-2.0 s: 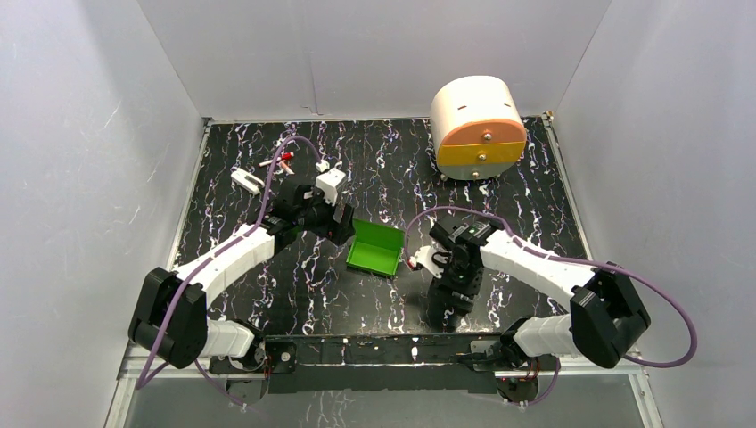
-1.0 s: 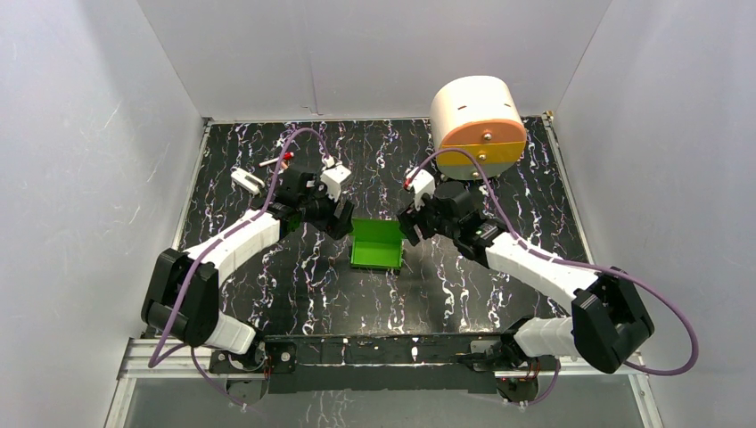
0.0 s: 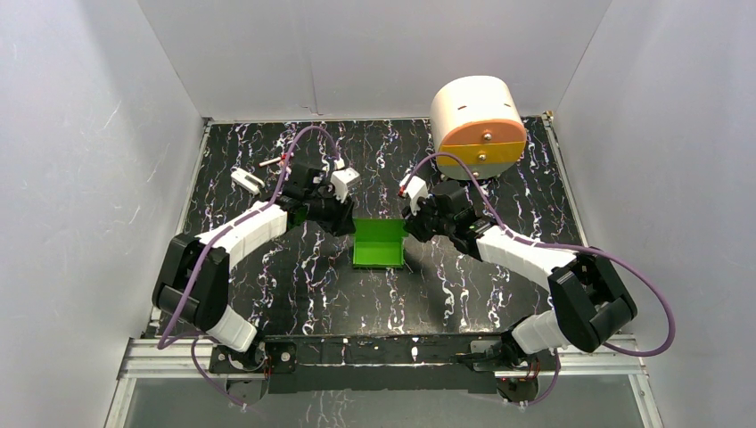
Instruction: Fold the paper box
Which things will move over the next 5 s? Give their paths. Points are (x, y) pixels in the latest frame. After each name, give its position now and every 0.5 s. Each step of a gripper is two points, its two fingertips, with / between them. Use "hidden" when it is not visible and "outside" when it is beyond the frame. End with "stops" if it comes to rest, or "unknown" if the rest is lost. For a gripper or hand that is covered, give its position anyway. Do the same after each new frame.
green paper box: (378, 242) (379, 240) (380, 237) (380, 235) (378, 237) (375, 241) (369, 243) (364, 243) stops
robot's left gripper: (349, 224)/(355, 230) (352, 226)/(355, 228) (358, 221)/(360, 222) (358, 221)/(360, 221) (356, 223)/(358, 223) (354, 231)/(356, 230) (352, 242)/(356, 241) (331, 250)/(345, 248) (305, 227)/(320, 222) (320, 221)/(329, 217) (334, 222)/(339, 220)
robot's right gripper: (404, 227)/(407, 223) (405, 226)/(405, 226) (407, 224)/(407, 224) (406, 220)/(406, 220) (402, 217)/(402, 217) (401, 225)/(402, 225) (400, 238)/(403, 238) (401, 251)/(415, 249) (395, 245)/(410, 237) (391, 241)/(401, 235) (389, 235)/(389, 235)

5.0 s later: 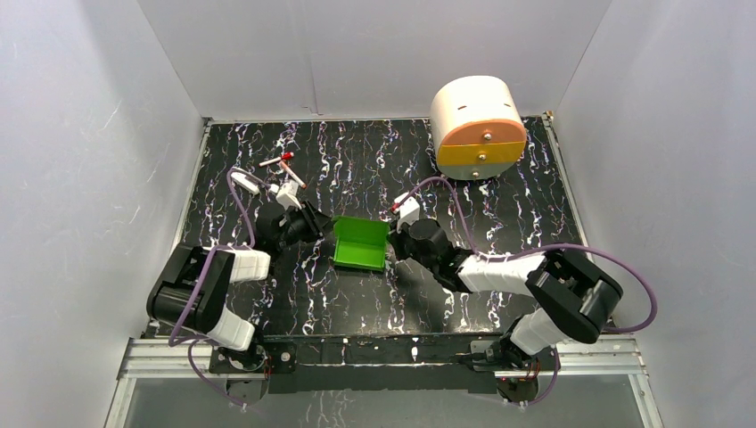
green paper box: (360, 244) (370, 249) (369, 235) (370, 233) (368, 234) (366, 232) (365, 229) (370, 231) (372, 236) (372, 241) (373, 242)
robot's left gripper: (335, 222)/(340, 221) (347, 228)/(352, 227) (315, 226)/(328, 223) (330, 219)/(344, 224) (337, 208)/(347, 215) (346, 213)/(348, 214) (345, 214)/(346, 214) (348, 220)/(349, 221) (350, 229)/(351, 229) (351, 233)/(352, 233) (352, 237)/(353, 237)
robot's right gripper: (388, 235)/(388, 235) (388, 228)/(388, 228) (400, 224)/(400, 224) (399, 226)/(399, 226) (396, 229)/(396, 229) (394, 229)/(394, 229) (391, 223)/(391, 223) (394, 220)/(394, 220) (394, 224)/(394, 224) (395, 229)/(395, 229) (396, 233)/(396, 233)

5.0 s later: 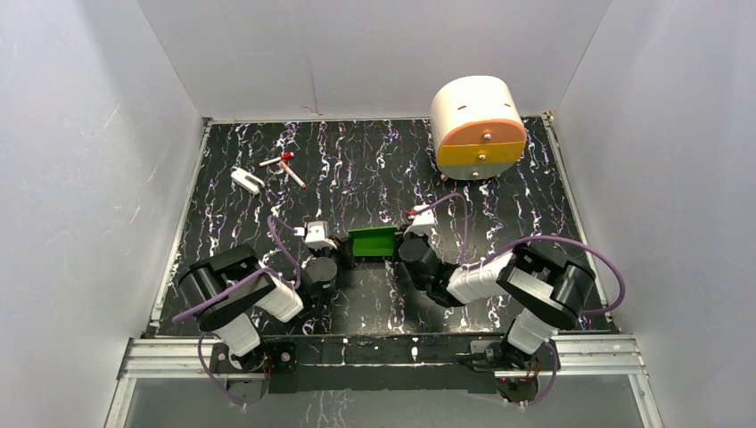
robot's left gripper: (352, 238)/(353, 237) (340, 255)/(344, 254) (323, 242)/(344, 240) (307, 243)/(330, 240) (320, 245)/(344, 253) (339, 237)/(353, 245) (350, 233)/(355, 234) (350, 235)/(354, 235) (351, 238)/(355, 238) (354, 241)/(359, 241) (348, 254)/(354, 255)

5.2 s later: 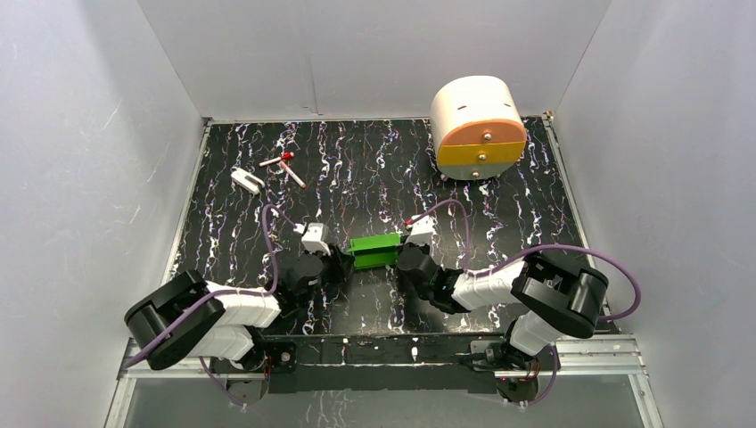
robot's left gripper: (346, 255)/(354, 256) (330, 245)/(353, 244) (337, 235)/(364, 233) (341, 242)/(365, 240) (344, 243)/(367, 241) (347, 243)/(367, 242) (348, 245)/(366, 244) (347, 250)/(366, 248) (346, 260)/(358, 258) (349, 257)/(358, 256) (358, 255)/(366, 256)
robot's right gripper: (400, 247)/(400, 247) (399, 247)/(399, 247) (399, 247)/(399, 247) (398, 247)/(398, 247) (393, 260)/(410, 254) (396, 266)/(417, 256) (395, 249)/(408, 244) (391, 256)/(399, 254) (390, 256)/(397, 254) (390, 264)/(401, 260) (387, 270)/(403, 251)

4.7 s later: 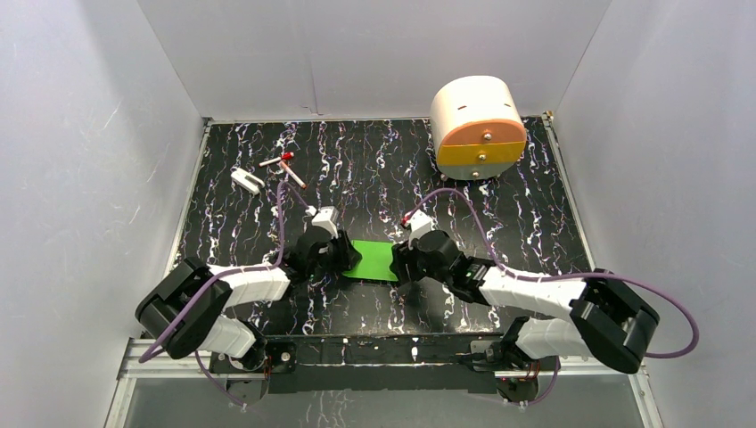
robot's left gripper: (351, 256)/(360, 256) (360, 256)/(369, 257) (362, 255)/(369, 256) (360, 253)/(368, 254) (354, 255)/(363, 256) (354, 254)/(363, 254) (355, 254)/(363, 253) (355, 251)/(364, 250) (353, 250)/(364, 249) (336, 233)/(354, 230) (318, 229)/(340, 233)
robot's right gripper: (391, 266)/(407, 256) (384, 274)/(395, 253) (380, 271)/(386, 254) (375, 268)/(379, 255) (379, 274)/(385, 253) (379, 287)/(382, 261) (376, 274)/(376, 259) (381, 263)/(381, 262) (377, 261)/(377, 261) (380, 251)/(380, 251) (378, 249)/(378, 249)

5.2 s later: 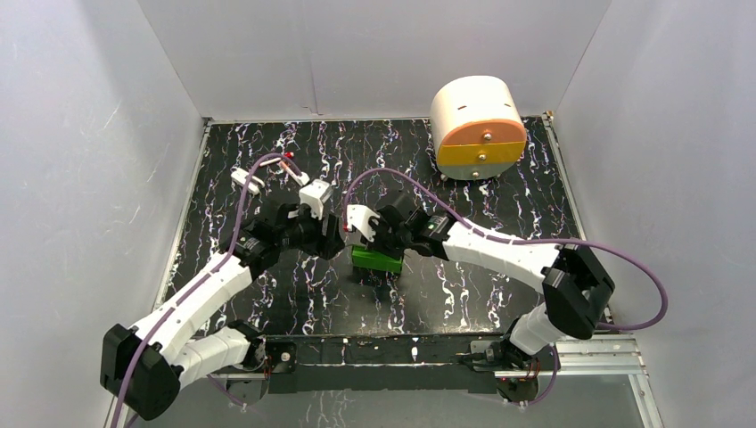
robot's left gripper: (324, 235)/(344, 244) (331, 241)/(348, 252) (335, 238)/(350, 249) (343, 242)/(356, 253) (345, 245)/(356, 254) (348, 248)/(355, 253) (347, 246)/(355, 252) (344, 240)/(352, 248) (347, 244)/(353, 250) stops
robot's right gripper: (377, 250)/(377, 249) (378, 254)/(380, 246) (389, 247)/(397, 236) (404, 257)/(414, 248) (406, 257)/(412, 251) (408, 255)/(409, 254) (406, 254)/(406, 254) stops

